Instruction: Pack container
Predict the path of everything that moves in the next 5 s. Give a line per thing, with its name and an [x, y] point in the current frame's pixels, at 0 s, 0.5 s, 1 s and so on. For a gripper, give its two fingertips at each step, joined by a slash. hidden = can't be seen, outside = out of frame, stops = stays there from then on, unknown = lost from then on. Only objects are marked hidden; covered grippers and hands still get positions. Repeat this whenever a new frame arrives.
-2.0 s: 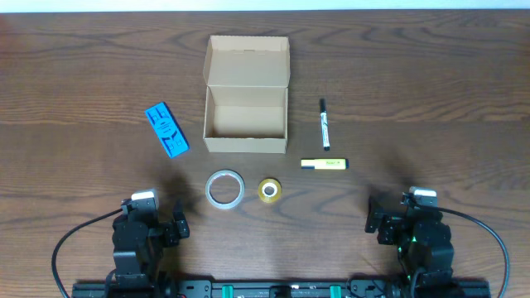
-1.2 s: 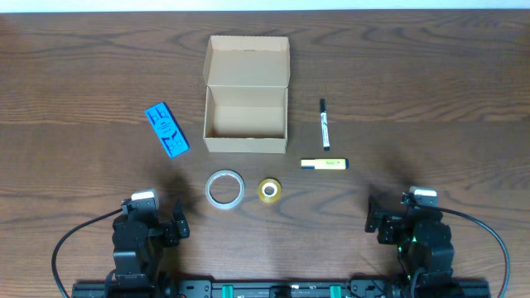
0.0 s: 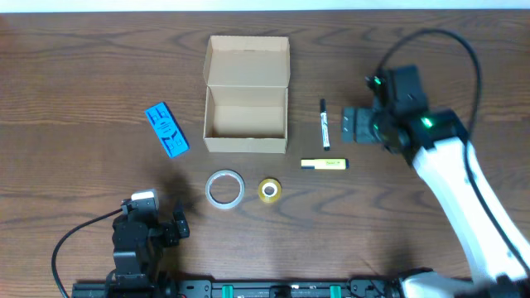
black and white marker: [325, 125] [325, 125] [324, 125] [323, 125] [322, 125] hidden hidden hidden [253, 123] stops
robot's right gripper: [343, 120]/[387, 121] [314, 116]/[352, 116] [311, 120]/[346, 120] [309, 127]/[339, 127] [320, 126]/[321, 126] [322, 114]/[323, 114] [277, 96]/[278, 96] [253, 113]/[254, 112] [242, 119]/[259, 101] [252, 125]/[281, 98] [306, 166]/[335, 135]

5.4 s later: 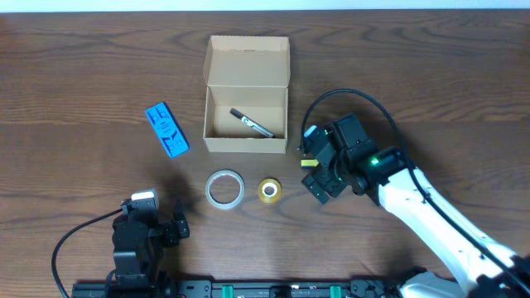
yellow highlighter: [325, 164] [325, 164] [323, 167] [326, 164] [327, 147] [294, 98] [249, 112] [249, 121] [249, 124] stops
robot's right gripper: [307, 184]/[335, 155] [308, 177]/[335, 152] [316, 174]/[330, 161] [322, 172]/[327, 168] [325, 152]/[331, 149] [281, 93]/[287, 89] [246, 118]/[250, 112] [246, 123]/[251, 114] [240, 119]/[252, 101] [282, 144]/[302, 127] [282, 187]/[304, 181]

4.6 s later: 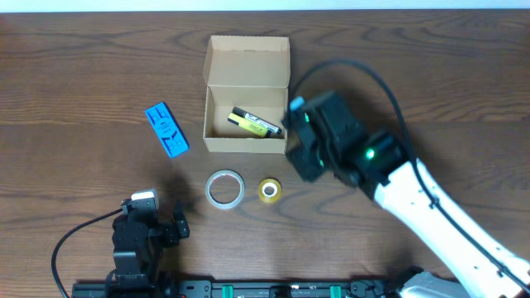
small yellow tape roll: [269, 190] [269, 190] [269, 190] [270, 191] [272, 194] hidden [267, 111] [261, 105] [260, 115] hidden hidden
robot's right gripper: [289, 161]/[309, 146] [281, 188]/[303, 184] [277, 186]/[296, 186] [270, 189]/[288, 191] [281, 194]/[281, 195] [291, 197]/[292, 197] [277, 124]/[277, 124] [263, 99]/[263, 99] [262, 114]/[262, 113] [245, 121]/[267, 89] [271, 117]/[303, 86]

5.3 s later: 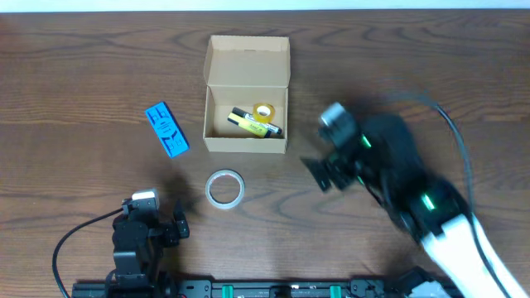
blue rectangular eraser: [167, 130] [167, 130] [167, 130] [167, 130] [167, 130] [167, 130] [167, 130] [167, 130] [166, 129] [168, 130] [175, 94]
robot's left gripper: [135, 207]/[176, 204] [135, 207]/[176, 204] [132, 202]/[172, 193] [129, 159]/[168, 141] [143, 133]/[179, 119] [136, 137]/[167, 114] [144, 137]/[174, 114] [148, 144]/[178, 126] [156, 135]/[170, 127] [159, 135]/[173, 126] [168, 94]/[185, 89]
robot's right gripper: [304, 160]/[339, 131] [327, 210]/[363, 186] [328, 213]/[363, 190] stops

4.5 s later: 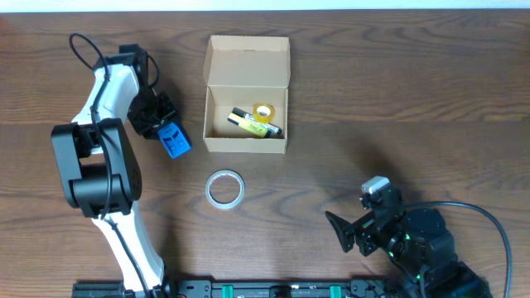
blue rectangular eraser: [168, 130] [175, 94] [214, 87] [240, 92] [245, 110] [247, 119] stops
robot's left gripper: [159, 135]/[173, 126] [168, 94]/[185, 89] [222, 80]/[239, 90] [232, 79]/[246, 92] [243, 106]/[256, 118] [240, 110]/[256, 126] [228, 97]/[256, 121] [185, 100]/[225, 118] [181, 164]/[221, 177] [186, 187]/[225, 187] [184, 219]/[220, 204]

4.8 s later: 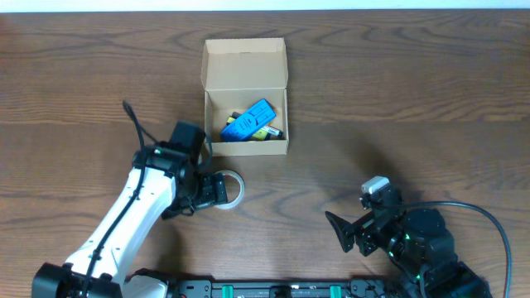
large clear tape ring: [224, 190] [224, 190] [224, 191] [223, 195] [221, 198] [220, 197] [229, 153] [232, 122] [229, 130] stops
robot's left gripper: [184, 209]/[223, 201] [189, 214]/[224, 196] [190, 227]/[223, 205] [202, 219]/[215, 209] [209, 210]/[210, 209] [205, 217]/[205, 217] [213, 149]/[218, 146] [216, 108]/[221, 107] [202, 101]/[237, 93] [196, 100]/[236, 90] [185, 95]/[221, 81]
robot's right gripper: [328, 214]/[363, 191] [328, 214]/[363, 191] [328, 214]/[363, 191] [328, 214]/[363, 191] [328, 214]/[363, 191] [328, 214]/[363, 191] [328, 214]/[363, 191] [328, 214]/[363, 191] [329, 214]/[365, 192] [333, 216]/[369, 194] [328, 176]/[369, 159]

